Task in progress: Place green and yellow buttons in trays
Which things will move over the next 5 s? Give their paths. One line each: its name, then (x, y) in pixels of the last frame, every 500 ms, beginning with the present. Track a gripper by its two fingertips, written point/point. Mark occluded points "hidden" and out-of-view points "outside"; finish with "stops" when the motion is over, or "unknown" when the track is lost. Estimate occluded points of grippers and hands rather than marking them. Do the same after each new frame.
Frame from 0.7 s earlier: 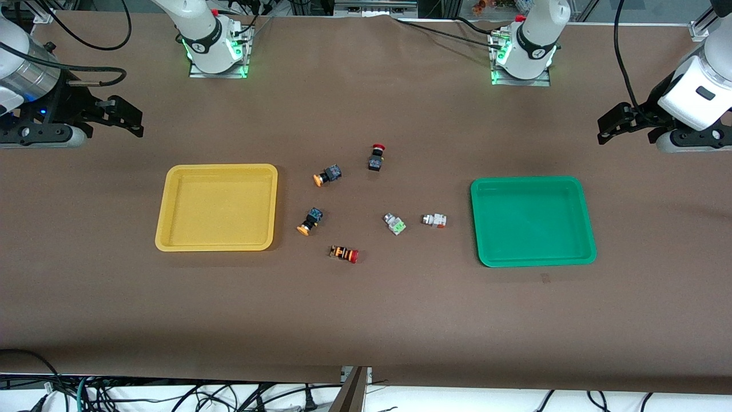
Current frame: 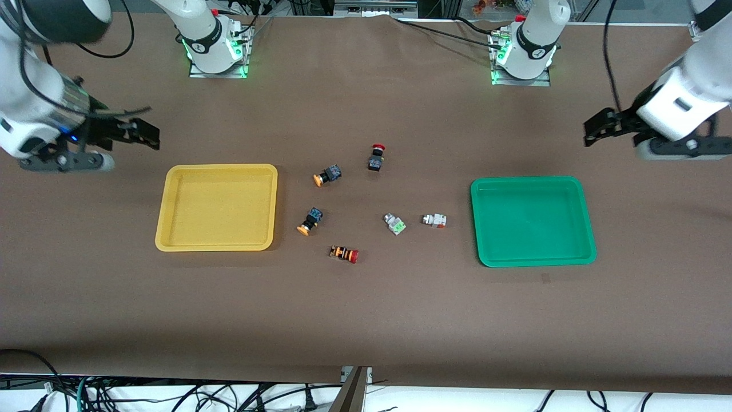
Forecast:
white button with orange patch: (433, 220) (433, 220) (433, 220) (433, 220) (433, 220) (433, 220) hidden (536, 225) (541, 226) stops
robot's left gripper: (586, 142)/(632, 142) (487, 171)/(520, 188) (429, 182)/(441, 214) (427, 195)/(430, 225) (435, 207)/(436, 234) (439, 219)/(439, 229) (485, 210)/(487, 222) (489, 195)/(494, 224) (427, 196)/(424, 227) (401, 215)/(389, 240) (400, 215)/(384, 237)
robot's right gripper: (114, 147)/(157, 146) (197, 177)/(230, 187) (293, 176)/(315, 195) (316, 177)/(335, 197) (326, 180)/(331, 186) (326, 180)/(332, 187) (319, 166)/(337, 188) (328, 158)/(337, 185) (333, 152)/(341, 179) (335, 161)/(340, 174) (275, 163)/(288, 173)

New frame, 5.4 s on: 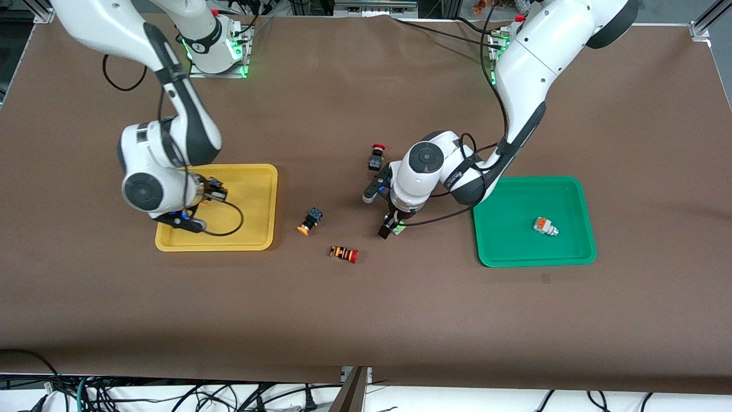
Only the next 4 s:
yellow-capped black and blue button: (310, 222) (310, 222) (310, 222) (310, 222) (302, 221) (294, 219) (272, 213) (241, 201) (239, 197)
white and green button: (395, 223) (410, 227) (423, 231) hidden hidden hidden (498, 230) stops
robot's left gripper: (402, 213)/(386, 235) (397, 220)/(390, 229) (434, 219)/(429, 232) (503, 208)/(503, 223) (507, 212)/(508, 239) (577, 187)/(606, 217) (619, 160)/(669, 168) (615, 137)/(660, 141) (614, 137)/(659, 142)
robot's right gripper: (205, 185)/(221, 190) (197, 189)/(217, 193) (232, 200)/(261, 210) (291, 208)/(317, 221) (296, 212)/(319, 225) (304, 217)/(315, 222) (267, 208)/(280, 212) (230, 196)/(243, 197) (197, 202)/(231, 202)

